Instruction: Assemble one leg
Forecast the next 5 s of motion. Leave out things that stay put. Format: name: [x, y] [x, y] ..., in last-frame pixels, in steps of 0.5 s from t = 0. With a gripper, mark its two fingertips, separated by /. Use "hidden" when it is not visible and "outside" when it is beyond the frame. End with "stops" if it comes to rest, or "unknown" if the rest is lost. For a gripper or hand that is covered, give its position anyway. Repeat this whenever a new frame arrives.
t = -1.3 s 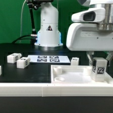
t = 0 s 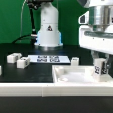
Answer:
gripper: [99, 65]/[105, 67] [97, 65]/[109, 68] [93, 65]/outside [94, 66]/outside [92, 67]/[110, 66] [96, 67]/[105, 66] [95, 66]/[105, 67] [97, 66]/[105, 67] [98, 65]/[106, 68] [94, 65]/outside [92, 66]/outside

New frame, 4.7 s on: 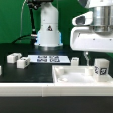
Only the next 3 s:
white table leg with tags: [102, 70] [102, 70] [102, 70] [98, 70] [94, 70] [93, 70] [92, 70]
white square tabletop: [79, 76] [79, 76] [79, 76] [77, 75] [75, 74] [74, 74] [74, 74]
gripper: [93, 65]/outside [92, 67]/outside [95, 67]/[108, 66] [97, 66]/[107, 67] [91, 66]/[101, 67] [86, 65]/[99, 68] [83, 64]/[102, 69]

